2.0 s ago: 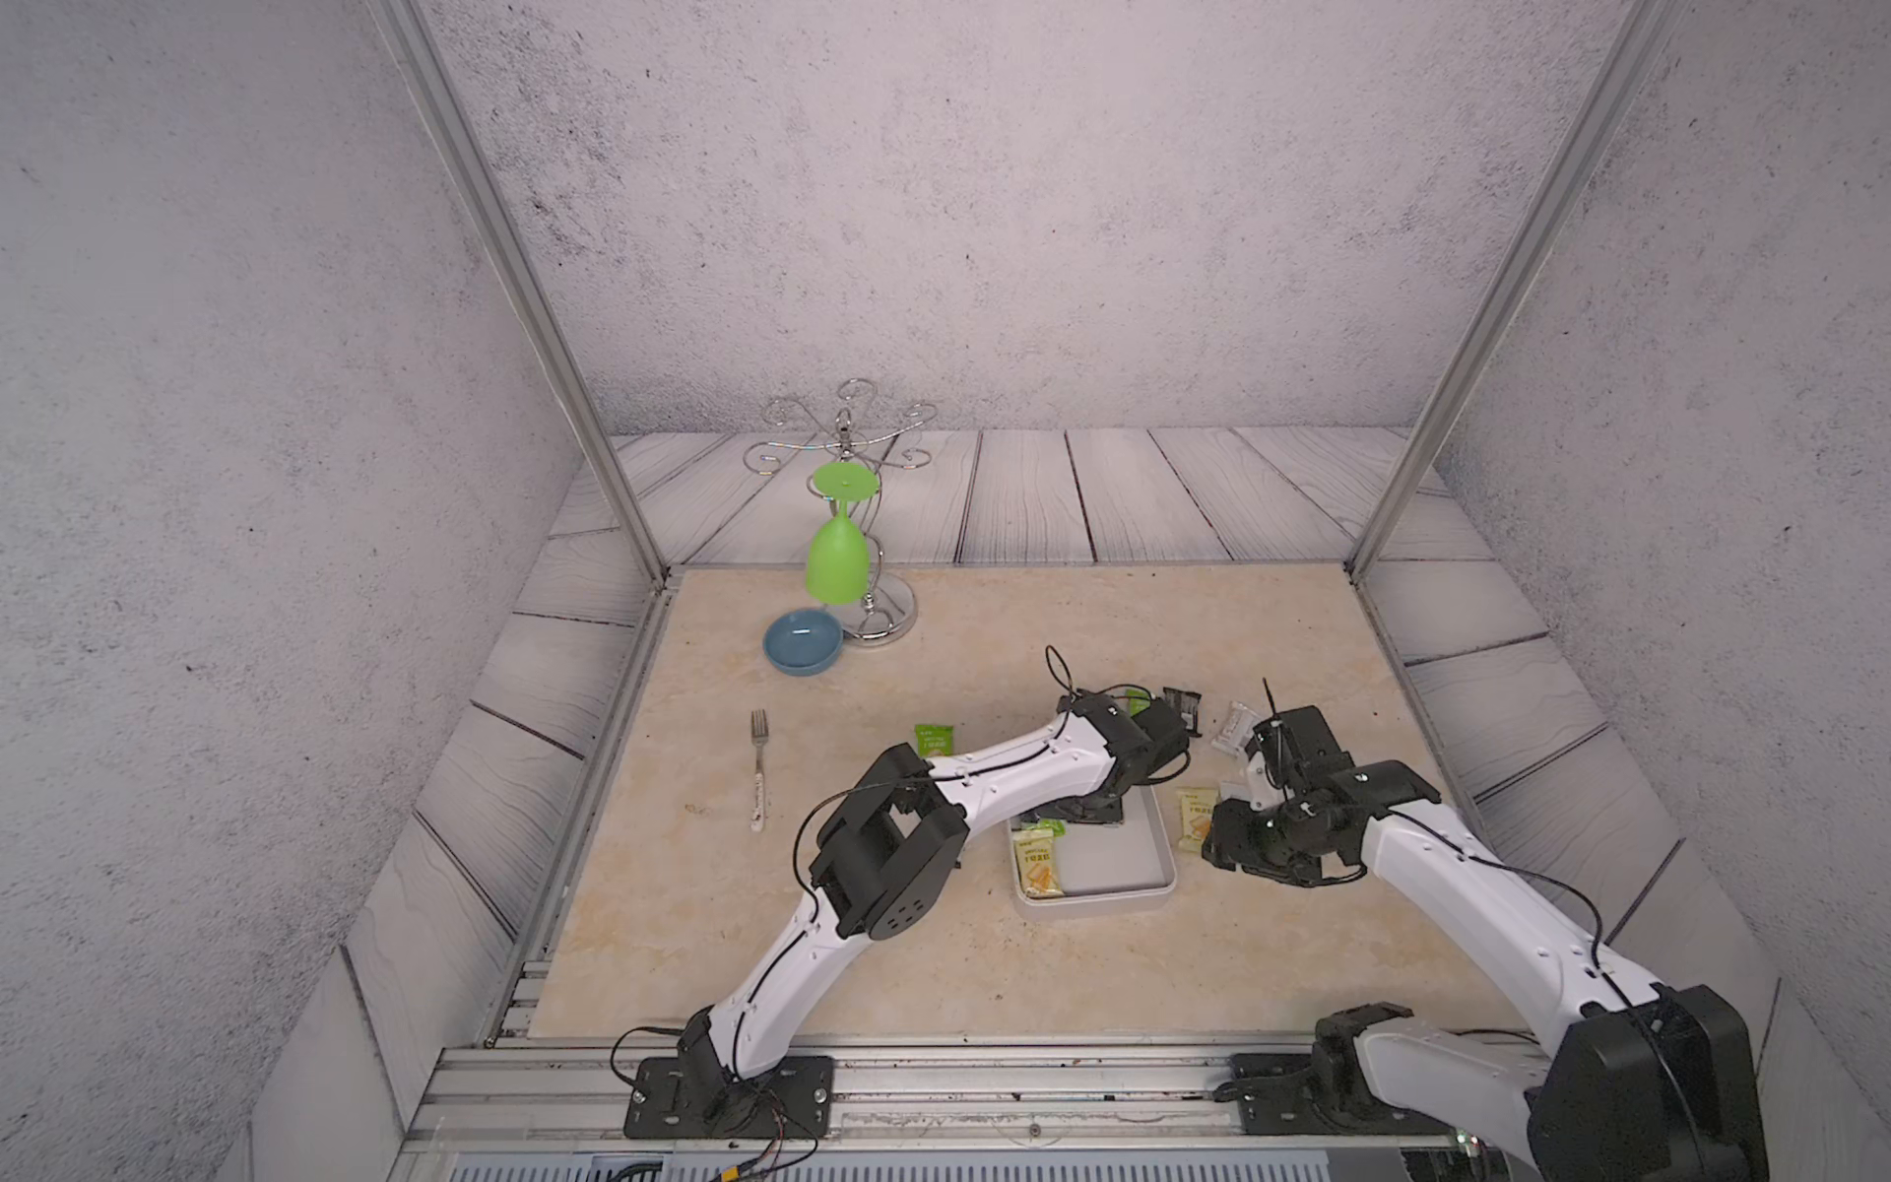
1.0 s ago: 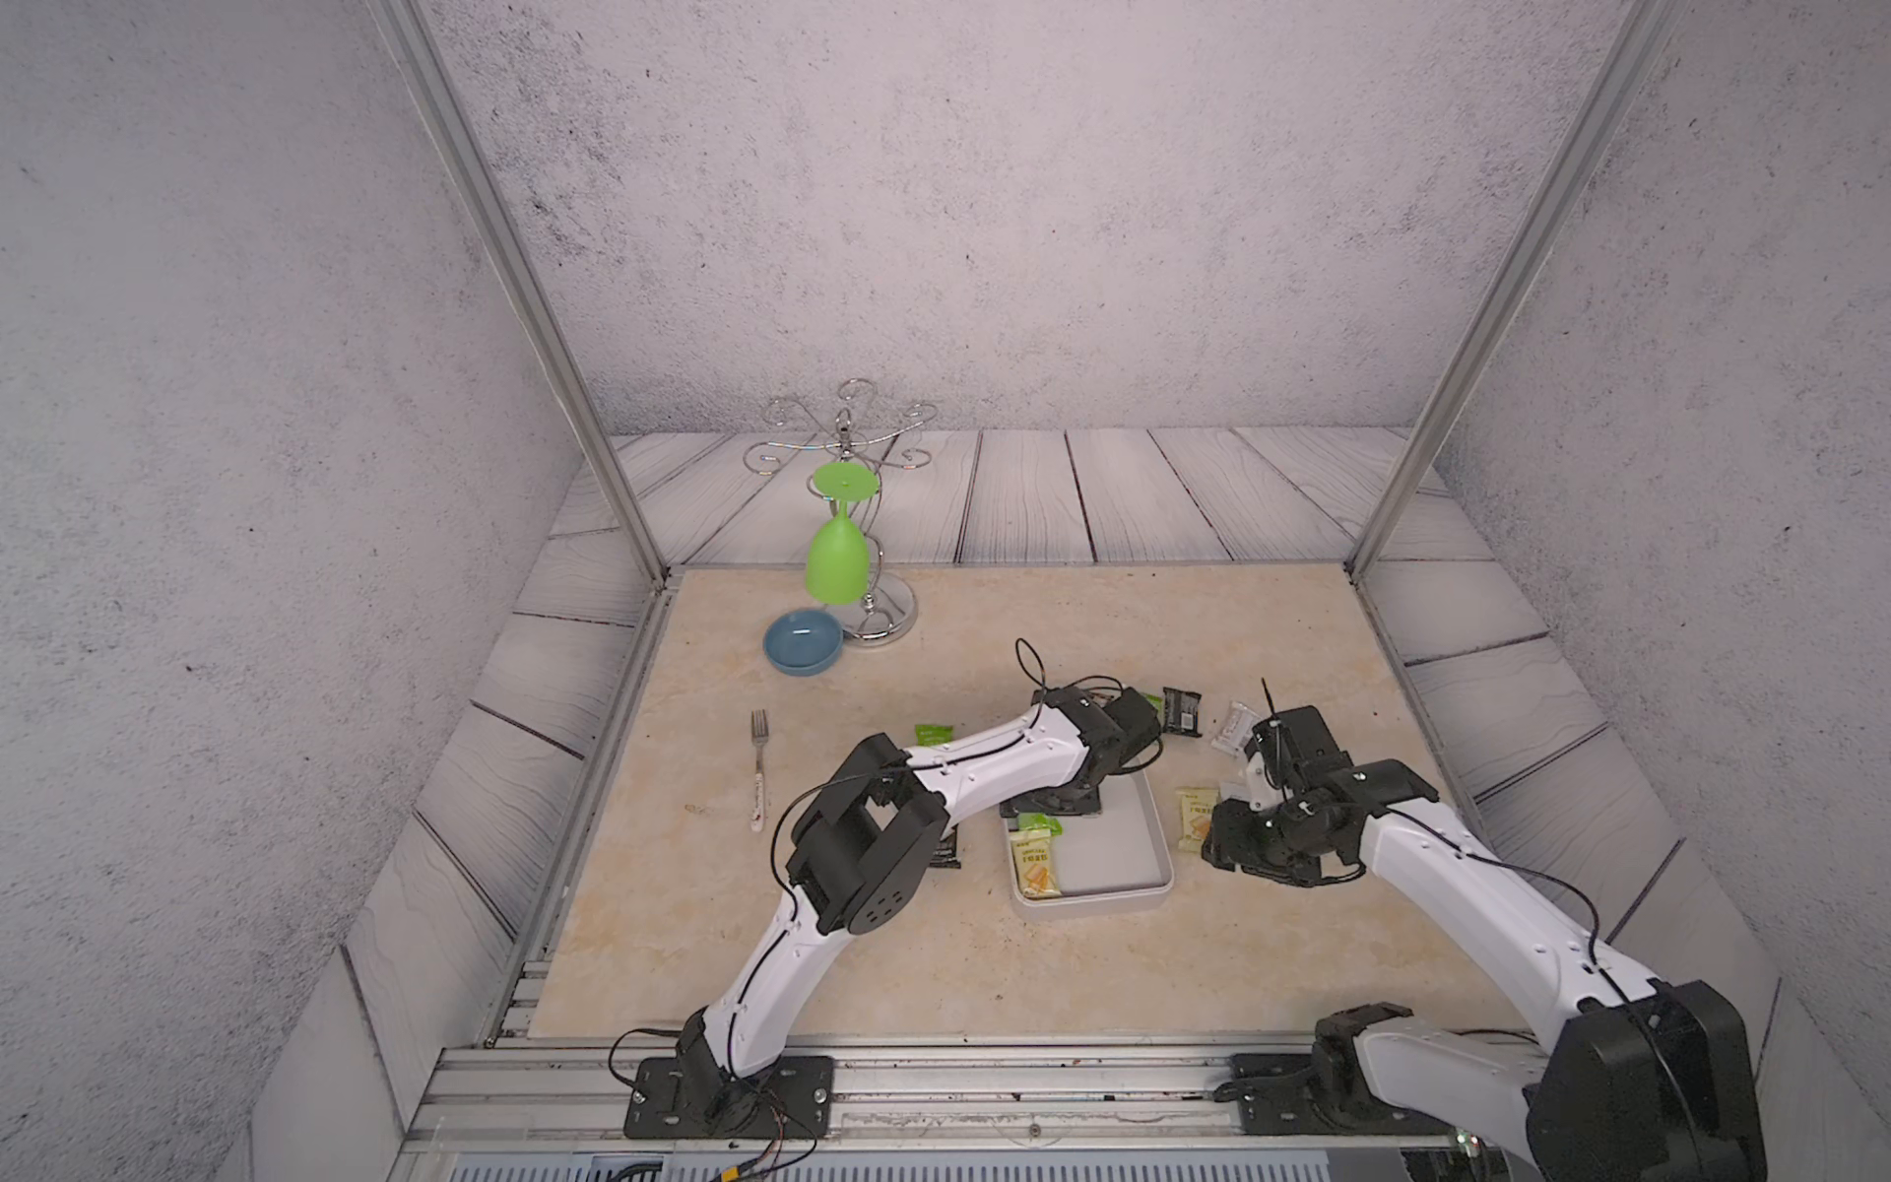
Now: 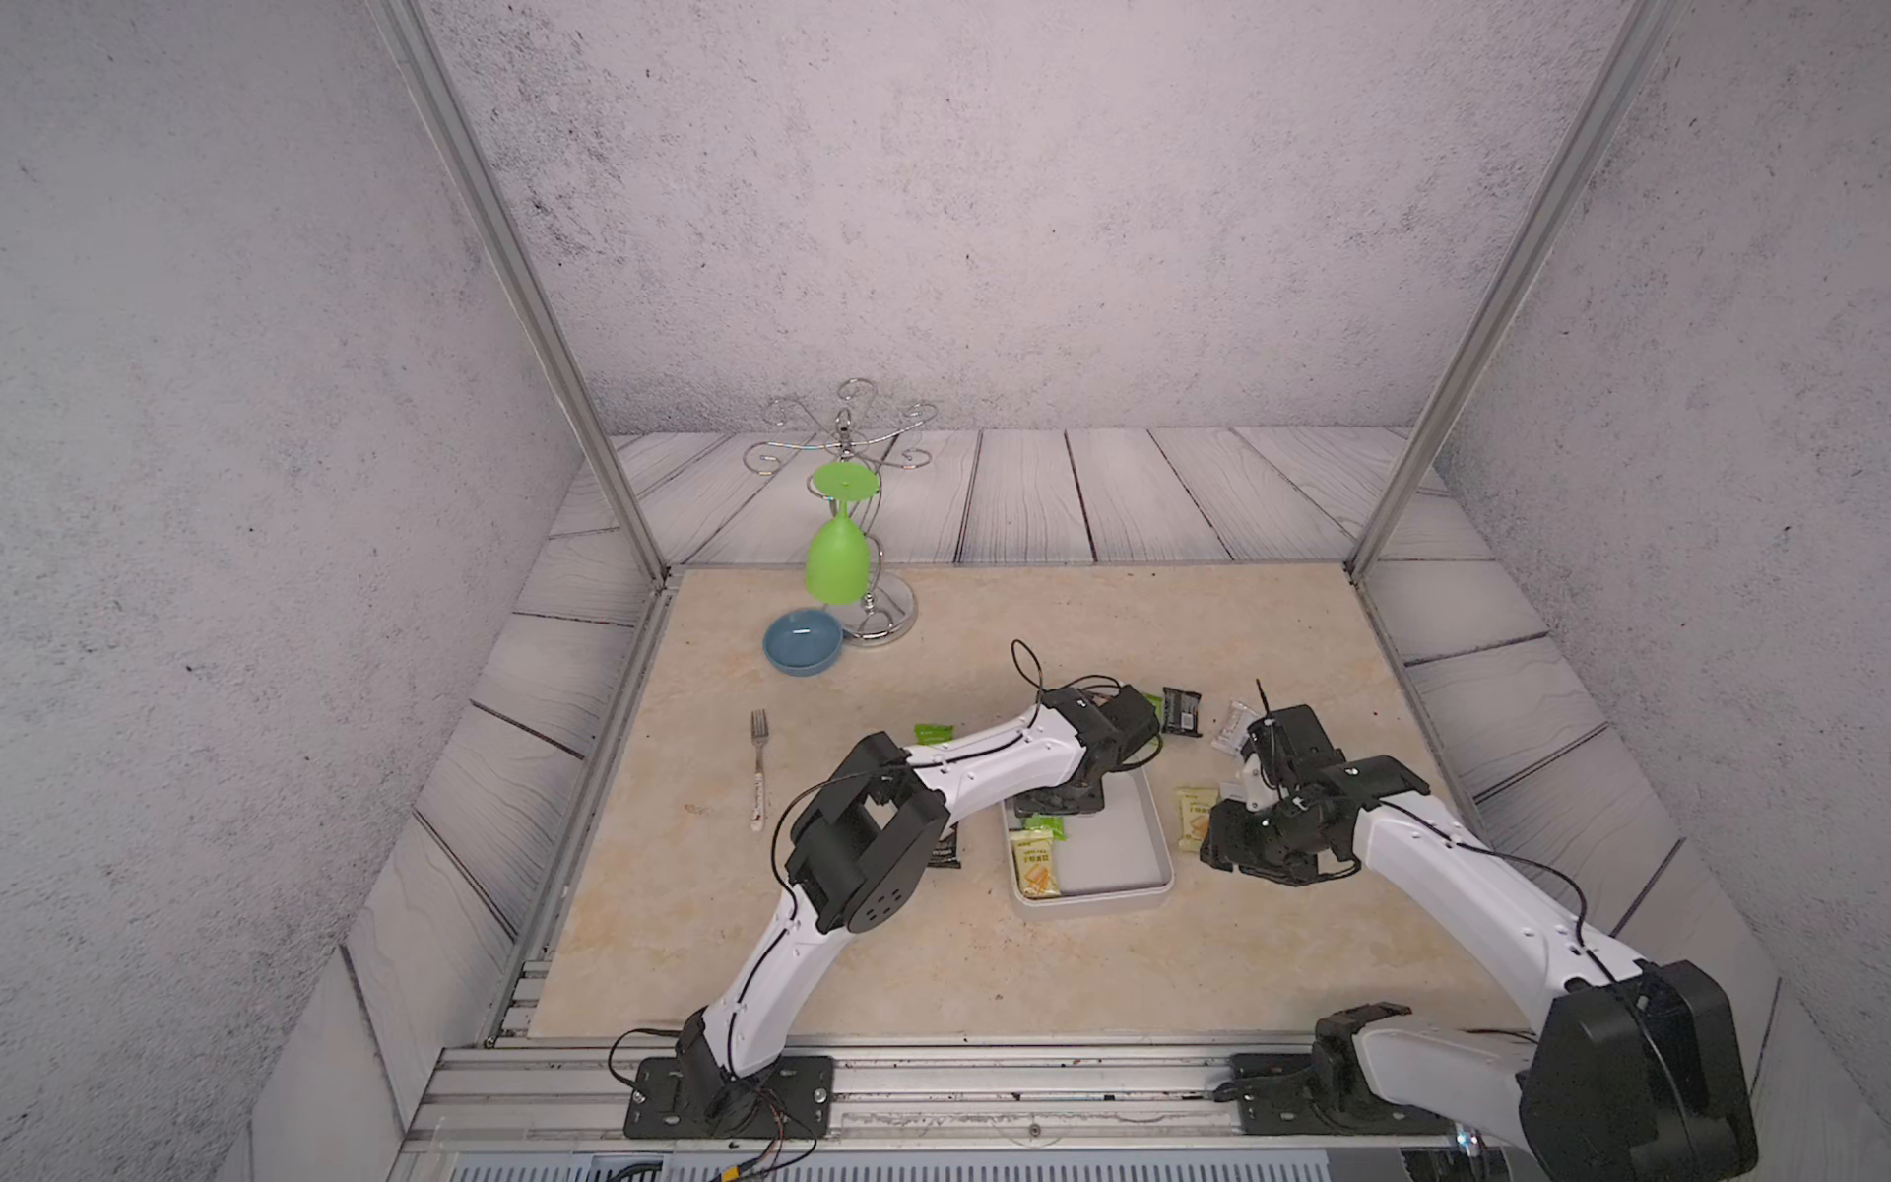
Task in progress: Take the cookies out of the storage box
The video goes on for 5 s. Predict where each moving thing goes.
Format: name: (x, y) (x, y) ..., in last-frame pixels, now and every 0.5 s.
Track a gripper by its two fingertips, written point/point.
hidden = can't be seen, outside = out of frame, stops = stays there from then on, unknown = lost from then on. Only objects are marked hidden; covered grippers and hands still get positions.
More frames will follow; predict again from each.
green cookie packet: (1043, 810) (1043, 810) (1049, 807) (1049, 780) (942, 764) (866, 762) stops
robot's left gripper: (1025, 800)/(1062, 800) (1025, 805)/(1060, 805) (1030, 798)/(1063, 797) (1038, 766)/(1073, 764) (923, 751)/(958, 747) (848, 754)/(882, 749) (858, 762)/(890, 758) (852, 764)/(900, 757) (905, 752)/(958, 740) (998, 773)/(1053, 764) (1018, 797)/(1072, 791)
robot's right gripper: (1202, 856)/(1244, 866) (1202, 856)/(1244, 866) (1205, 855)/(1247, 865) (1208, 838)/(1250, 848) (1187, 818)/(1227, 831) (1180, 810)/(1220, 823) (1189, 819)/(1229, 832) (1196, 811)/(1238, 822) (1195, 822)/(1236, 833) stops

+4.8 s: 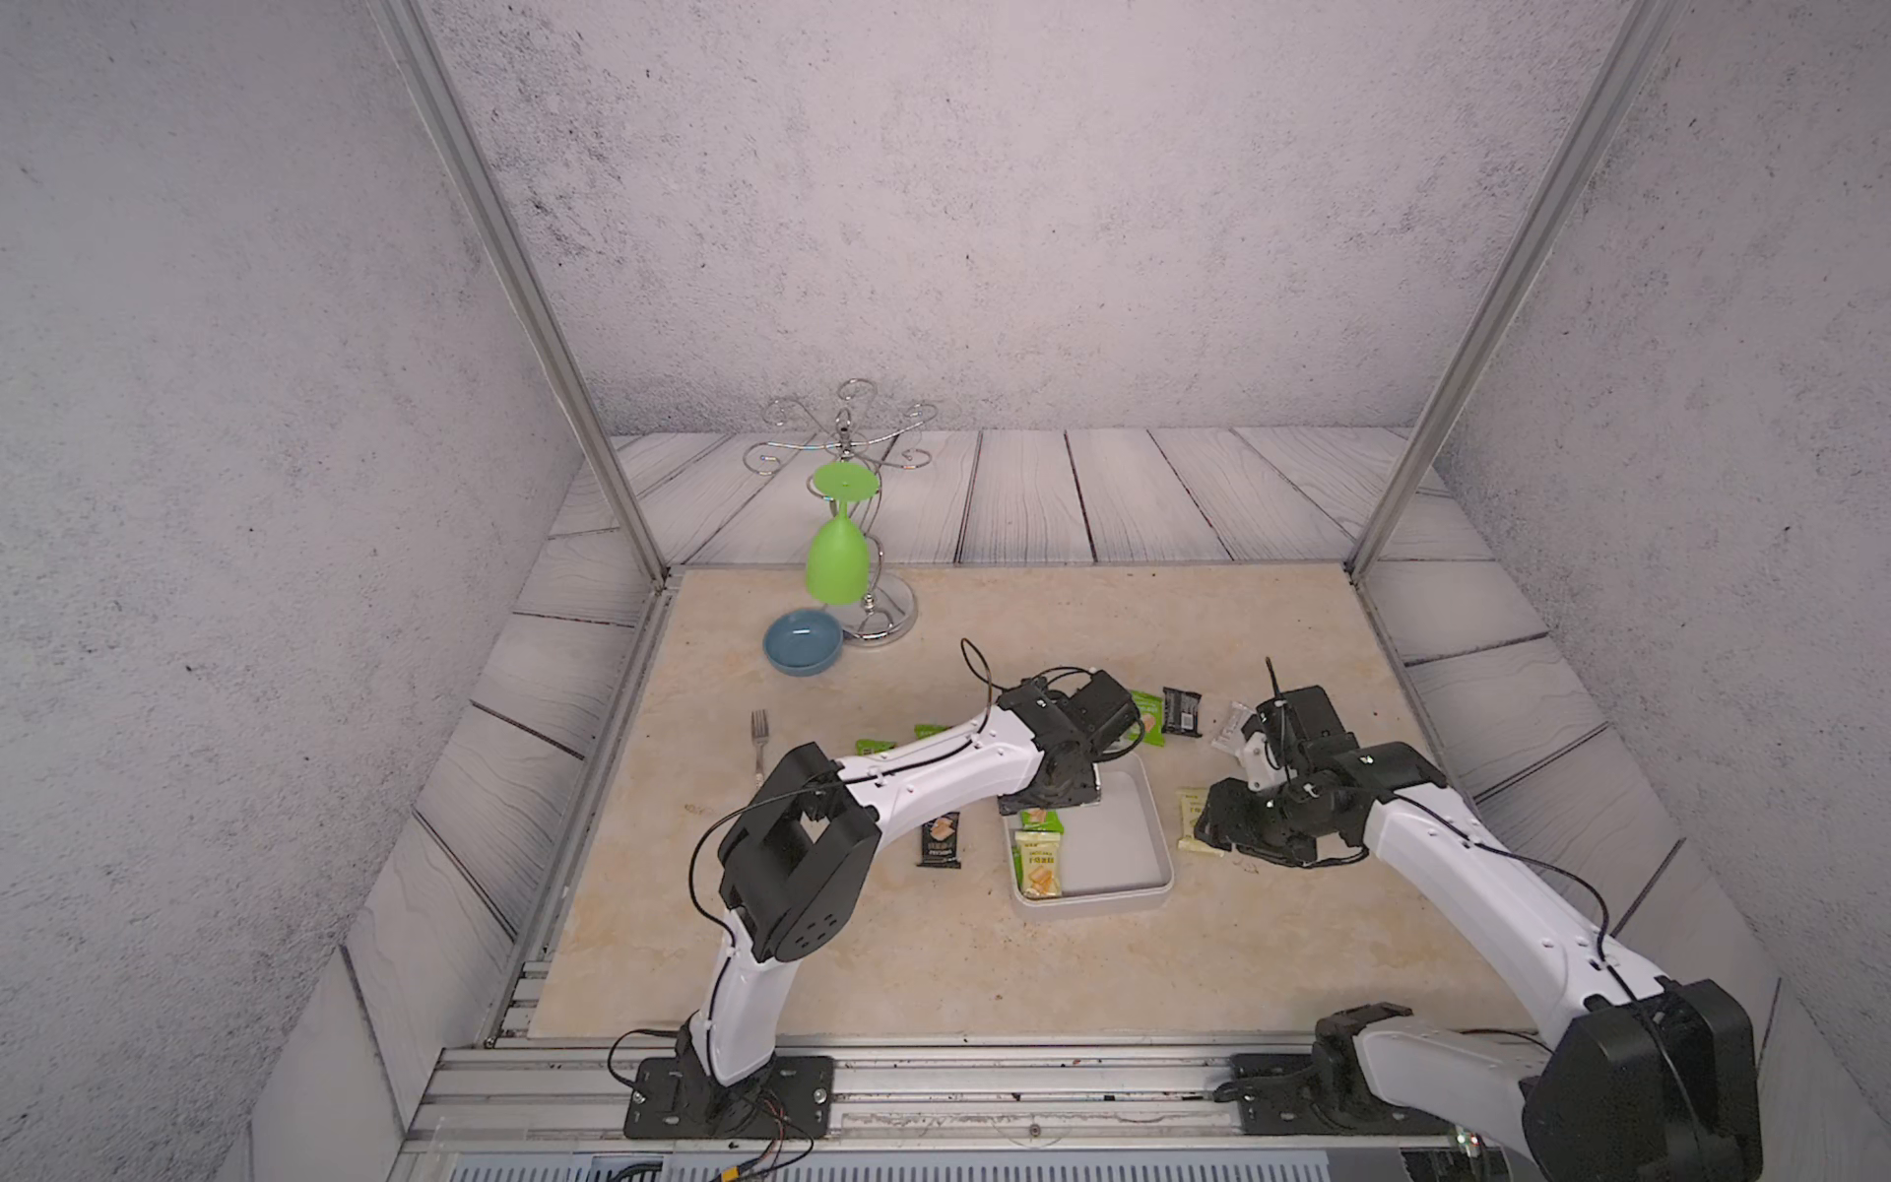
green cookie packet: (1034, 804) (1034, 804) (1037, 807) (1046, 810) (1049, 807) (1074, 782) (1031, 789) (920, 837) (891, 854) (885, 860) (880, 866)
robot's left gripper: (1019, 792)/(1073, 786) (1018, 804)/(1070, 797) (1020, 811)/(1070, 804) (1026, 810)/(1067, 803) (1033, 808)/(1063, 803) (1059, 783)/(1090, 777) (1022, 773)/(1056, 767) (897, 829)/(932, 821) (849, 865)/(885, 859) (861, 874)/(899, 869) (857, 847)/(913, 839)
robot's right gripper: (1196, 833)/(1237, 844) (1196, 834)/(1237, 845) (1195, 836)/(1236, 846) (1195, 838)/(1236, 848) (1197, 838)/(1237, 848) (1201, 840)/(1242, 850) (1193, 833)/(1232, 846) (1151, 820)/(1190, 832) (1142, 820)/(1181, 831) (1152, 825)/(1192, 836) (1160, 830)/(1201, 841)

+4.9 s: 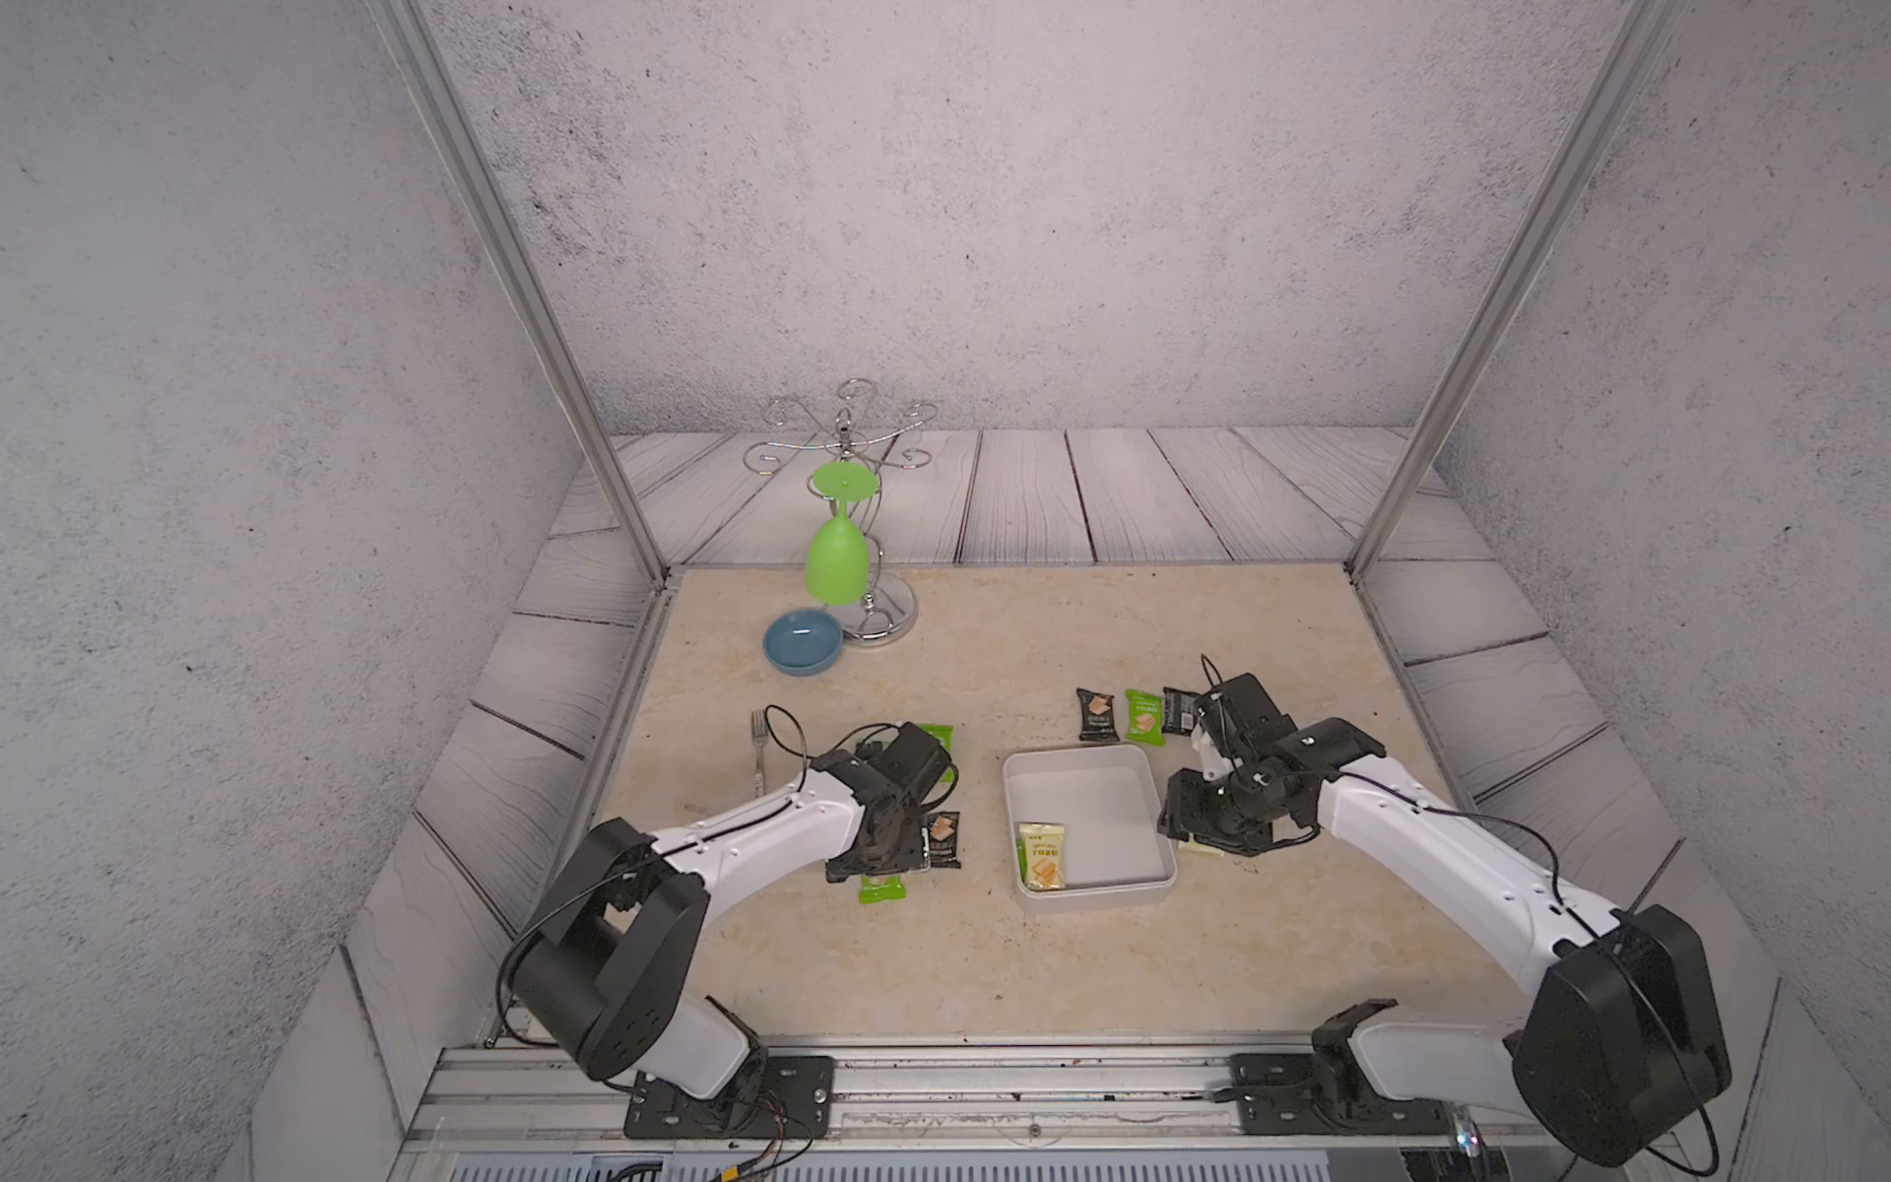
robot's left gripper: (853, 863)/(907, 856) (920, 824)/(980, 815) (1020, 827)/(1081, 824) (1024, 838)/(1083, 839) (1025, 848)/(1082, 850) (1023, 855)/(1079, 858) (1030, 858)/(1077, 861) (1032, 857)/(1069, 860) (1030, 839)/(1069, 841) (1031, 822)/(1059, 824) (1034, 824)/(1063, 826)
robot's right gripper: (1158, 828)/(1199, 838) (1167, 845)/(1209, 855) (1180, 853)/(1222, 862) (1186, 860)/(1229, 869) stops

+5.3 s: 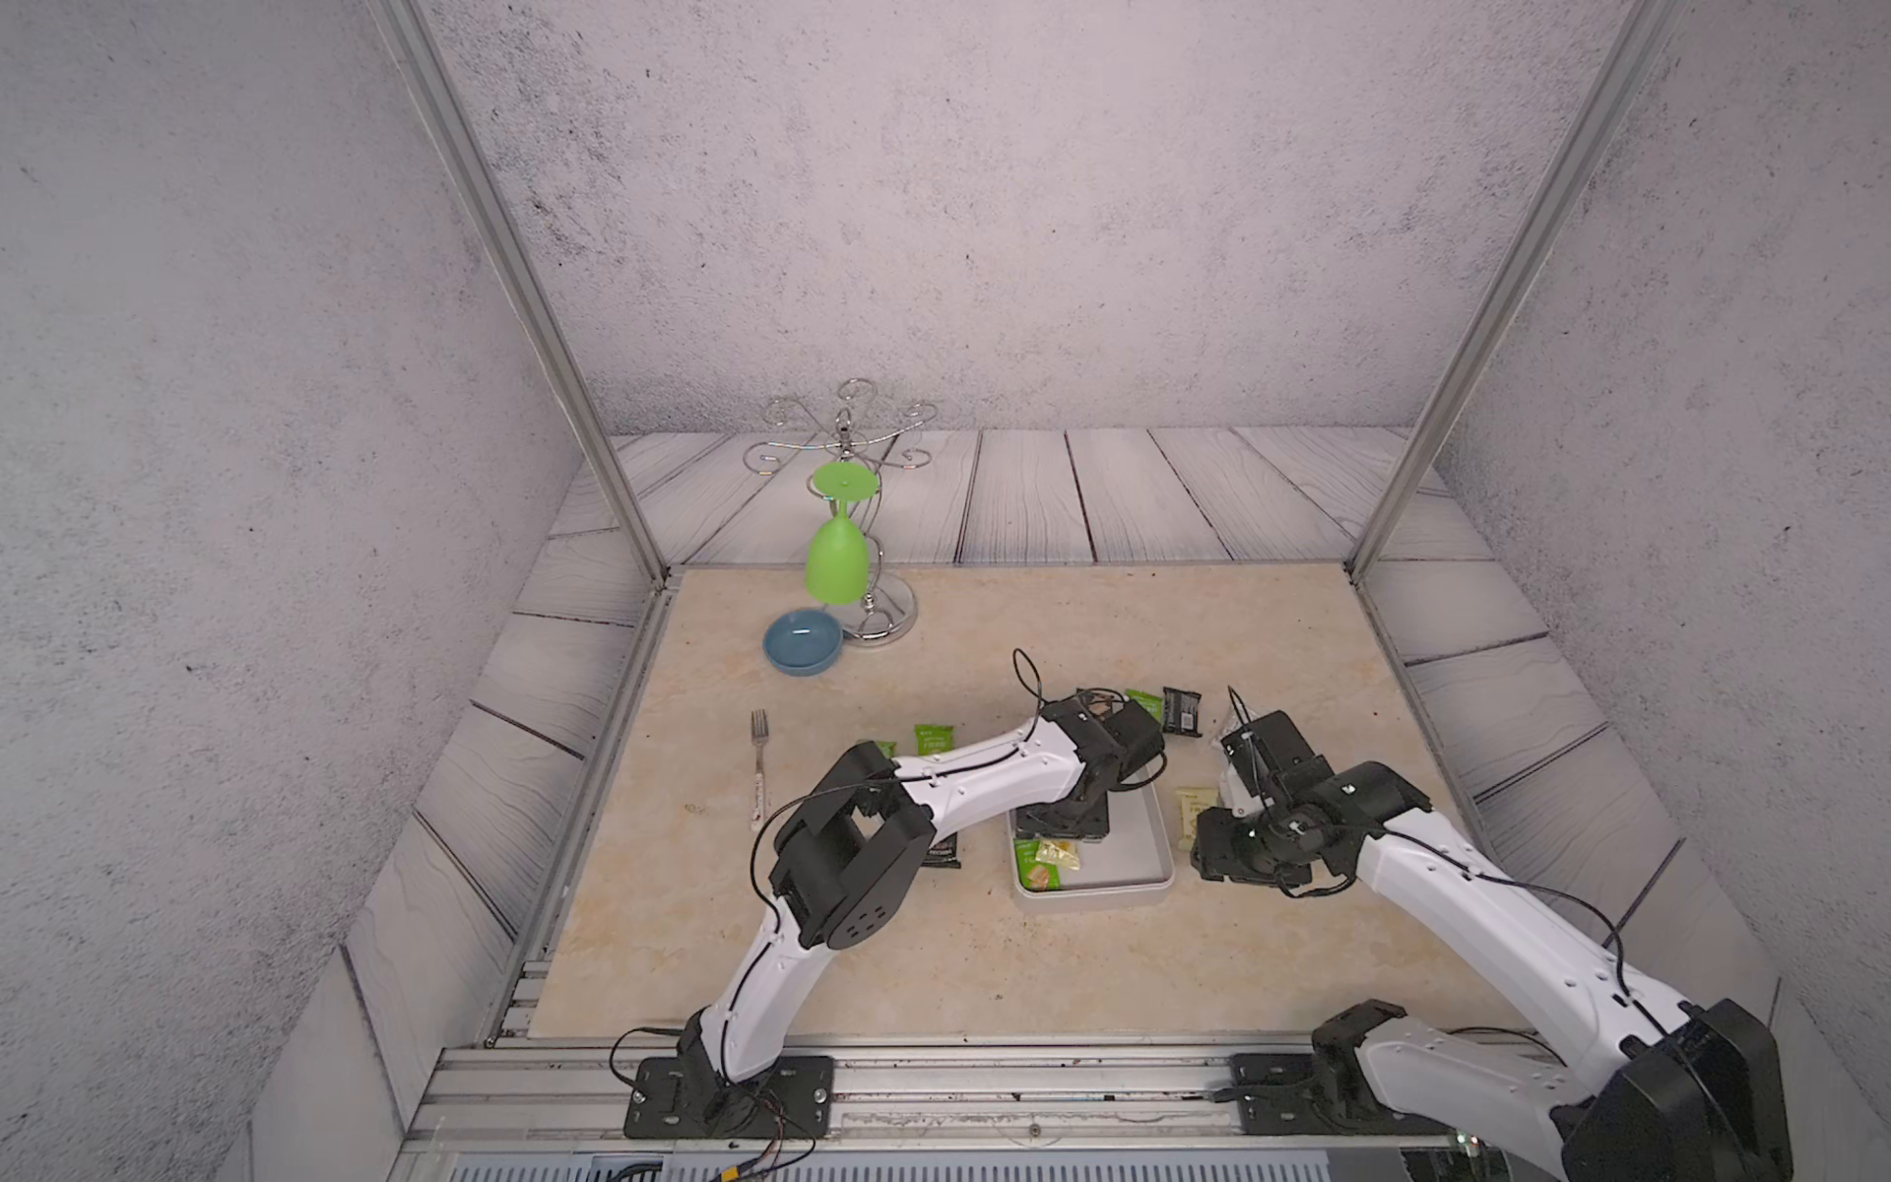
yellow cookie packet: (1055, 842) (1060, 844) (1070, 844) (1080, 842) (1084, 842) (1087, 842) (1084, 848) (1008, 840) (931, 832) (854, 824) (827, 797)
robot's left gripper: (1031, 827)/(1072, 829) (1028, 835)/(1076, 839) (1033, 830)/(1081, 837) (1042, 831)/(1092, 837) (1048, 833)/(1098, 835) (1055, 832)/(1104, 832) (1066, 834)/(1097, 834) (1075, 799)/(1106, 797) (982, 772)/(1014, 766) (833, 809)/(865, 797) (803, 794)/(831, 782)
robot's right gripper: (1194, 860)/(1238, 865) (1194, 859)/(1238, 865) (1195, 860)/(1239, 865) (1196, 860)/(1240, 864) (1197, 859)/(1241, 863) (1197, 858)/(1241, 862) (1197, 858)/(1241, 862) (1197, 859)/(1241, 864) (1174, 852)/(1216, 860) (1142, 819)/(1181, 829) (1145, 811)/(1185, 820)

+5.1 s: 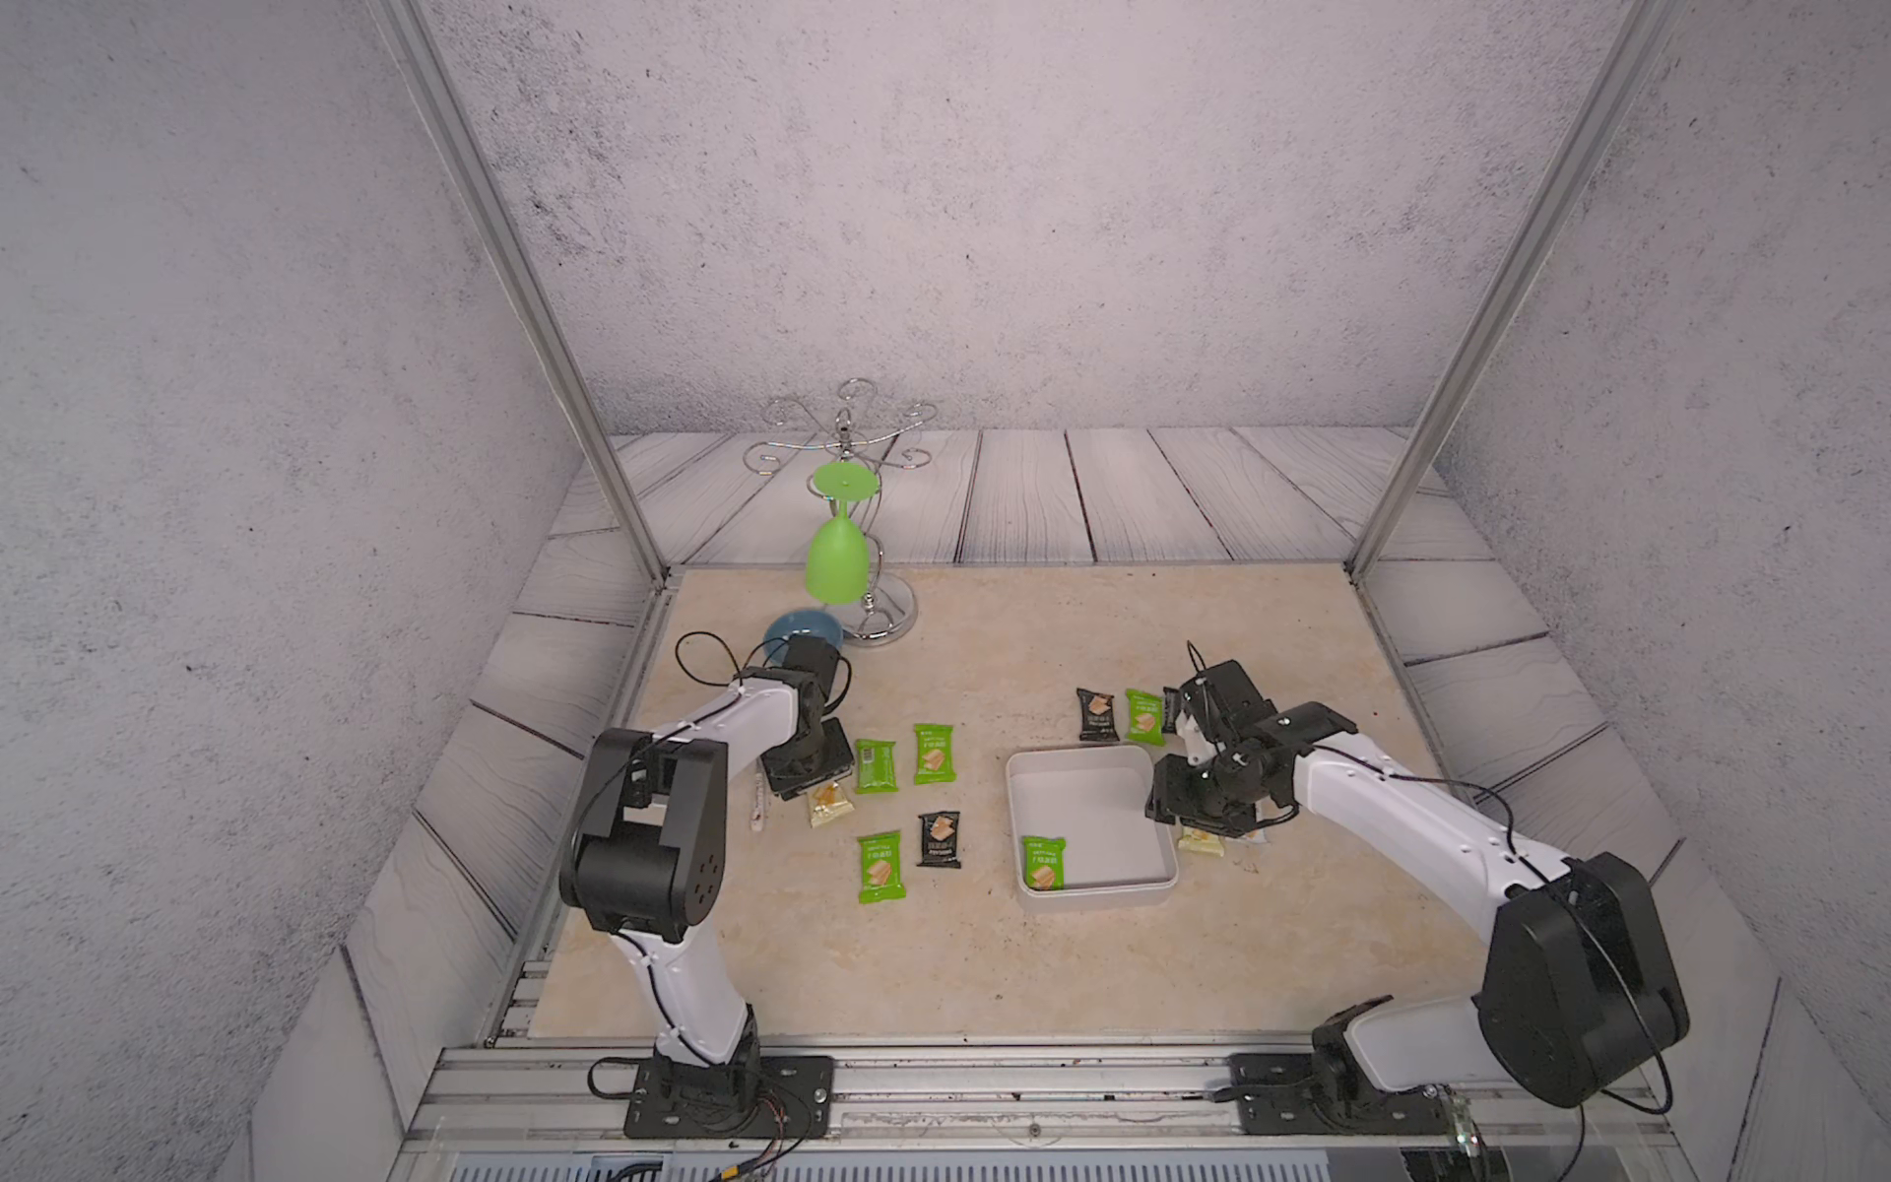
robot's left gripper: (804, 790)/(834, 777) (795, 794)/(840, 776) (834, 780)/(883, 760) (956, 817)/(1010, 808) (1034, 834)/(1092, 834) (1026, 852)/(1082, 856) (1028, 869)/(1083, 871) (1045, 845)/(1099, 846) (1029, 848)/(1082, 853) (1036, 849)/(1076, 852) (1040, 838)/(1074, 841)
robot's right gripper: (1147, 812)/(1187, 821) (1156, 813)/(1196, 822) (1165, 832)/(1206, 841) (1173, 847)/(1213, 857) (1178, 856)/(1219, 865) stops

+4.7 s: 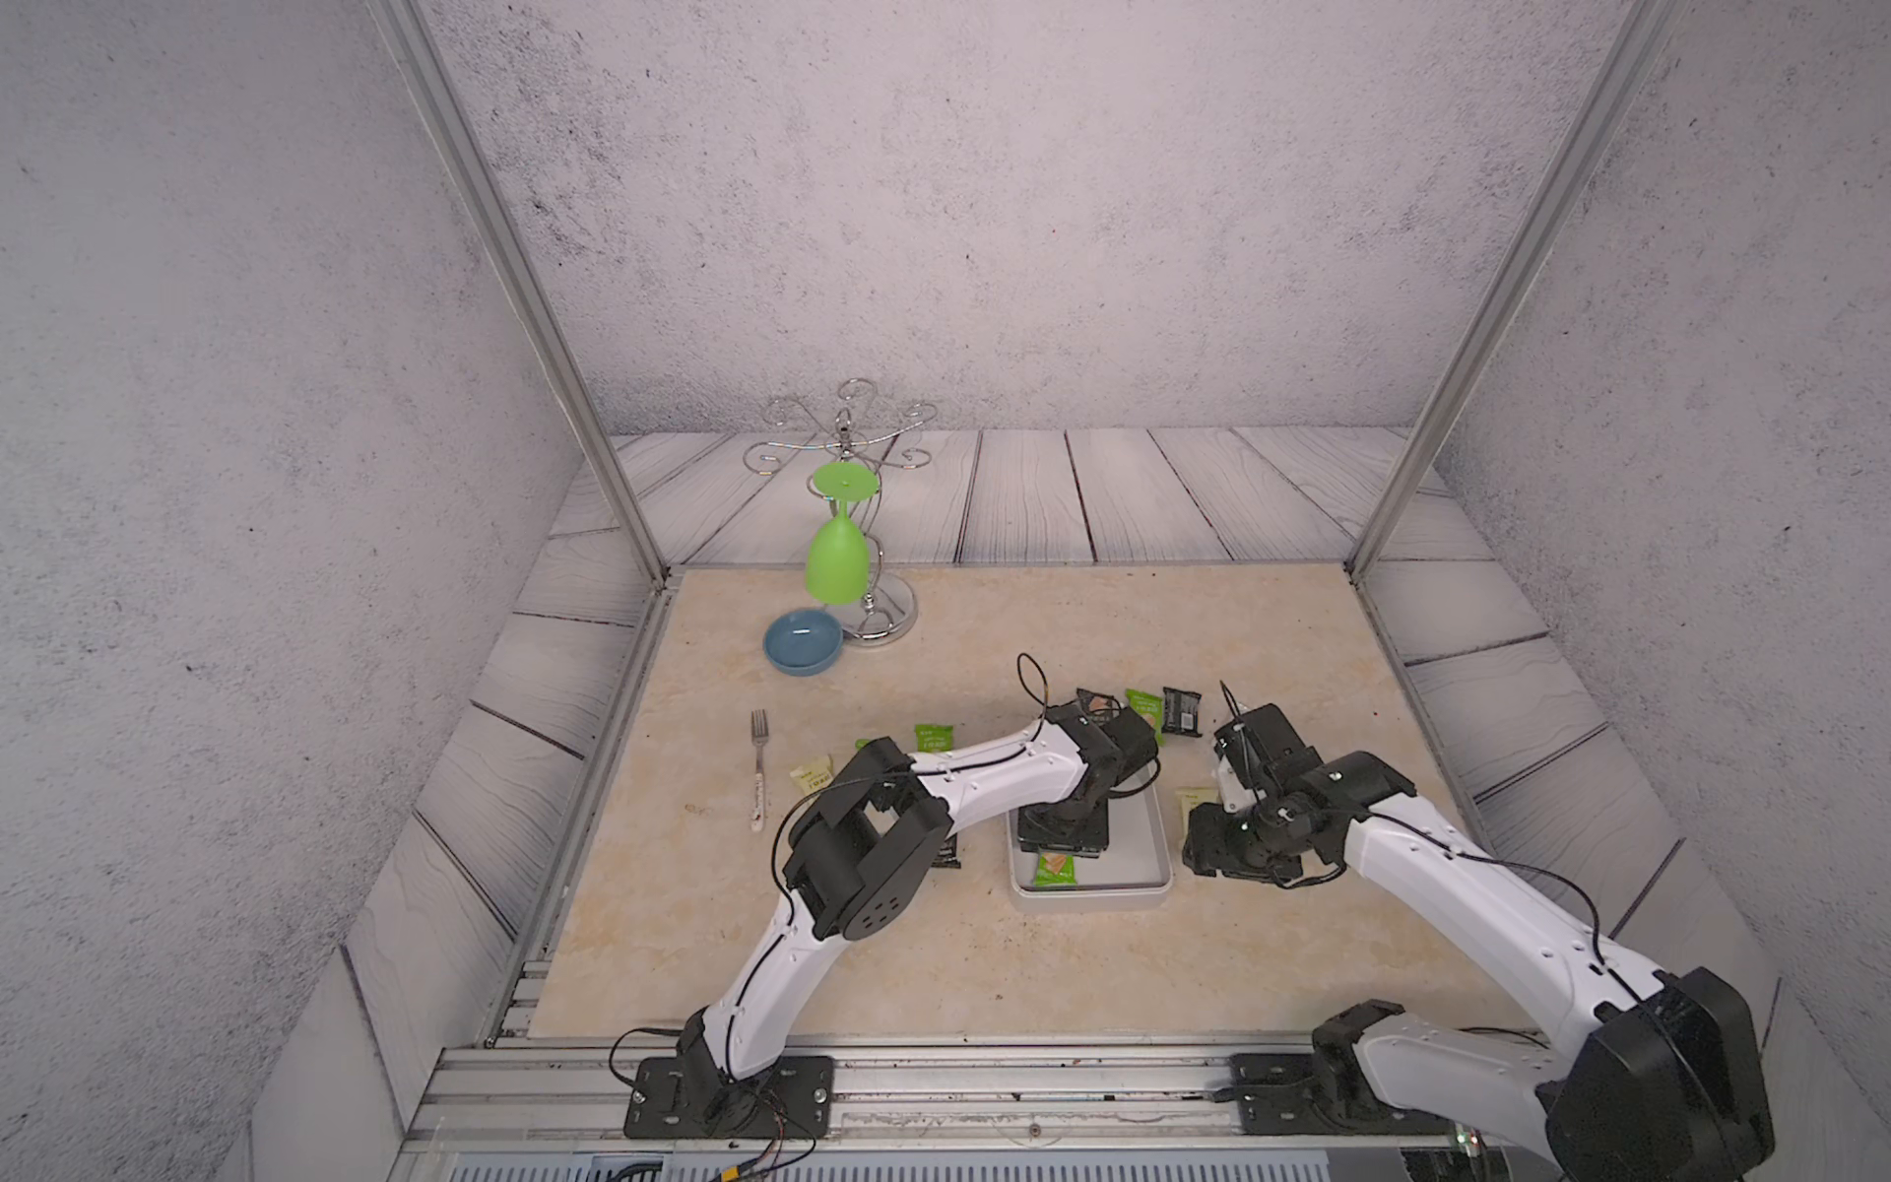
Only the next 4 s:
green cookie packet: (1055, 860) (1037, 822) (999, 802) (882, 855) (816, 886) stops
robot's left gripper: (1039, 847)/(1073, 850) (1041, 815)/(1076, 817) (970, 783)/(1007, 780) (822, 842)/(859, 832) (797, 881)/(833, 869) (800, 887)/(848, 873) (768, 812)/(825, 794) (669, 748)/(734, 732) (701, 748)/(773, 734)
robot's right gripper: (1185, 858)/(1228, 864) (1188, 857)/(1231, 863) (1187, 846)/(1230, 852) (1178, 839)/(1221, 845) (1177, 820)/(1220, 826) (1209, 782)/(1256, 782) (1246, 752)/(1299, 752) (1274, 729)/(1352, 749) (1254, 716)/(1330, 731)

